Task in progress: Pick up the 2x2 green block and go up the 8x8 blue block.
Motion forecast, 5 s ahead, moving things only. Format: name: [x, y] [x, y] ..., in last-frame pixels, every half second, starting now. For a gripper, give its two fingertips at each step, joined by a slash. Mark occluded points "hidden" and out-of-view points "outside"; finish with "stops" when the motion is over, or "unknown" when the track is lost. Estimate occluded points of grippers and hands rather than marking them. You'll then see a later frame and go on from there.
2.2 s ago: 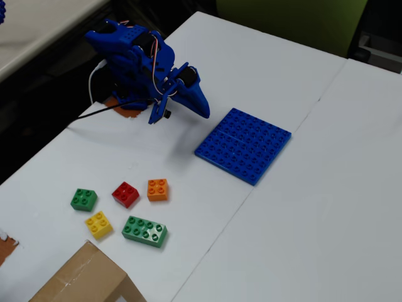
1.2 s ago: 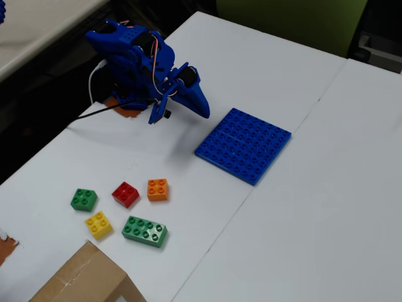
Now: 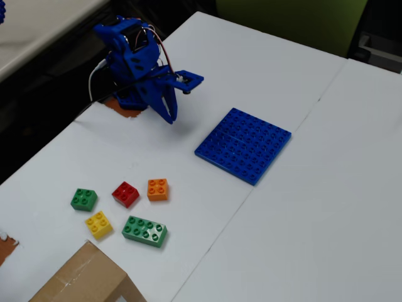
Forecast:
2x2 green block: [84, 199] [84, 199] [84, 199] [84, 199] [84, 199] [84, 199] [83, 200] [79, 197] [85, 180] [157, 125] [222, 77]
blue robot gripper: [171, 123]/[175, 120] [137, 120]/[163, 113] [102, 134]/[146, 125] [75, 164]/[122, 154] [67, 187]/[111, 176] [67, 196]/[110, 187] [65, 201]/[101, 193] [67, 199]/[90, 195] [73, 183]/[97, 177] [147, 132]/[164, 120] [214, 87]/[225, 71]

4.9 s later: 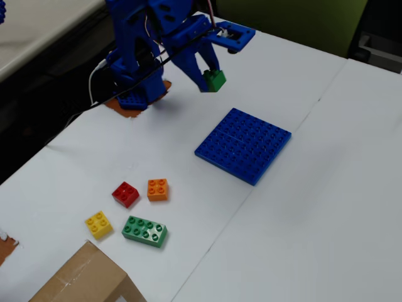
2x2 green block: [214, 81] [252, 61] [260, 63] [256, 62] [252, 62] [247, 63] [244, 71] [243, 75] [244, 79] [245, 82] [245, 83]
blue robot gripper: [205, 91]/[217, 75] [246, 72]/[254, 54] [254, 74]/[263, 57] [249, 73]/[258, 56] [245, 73]/[254, 55] [241, 74]/[249, 56] [236, 81]/[247, 64] [235, 85]/[247, 69] [235, 89]/[248, 72] [236, 92]/[249, 76] [236, 93]/[249, 76]

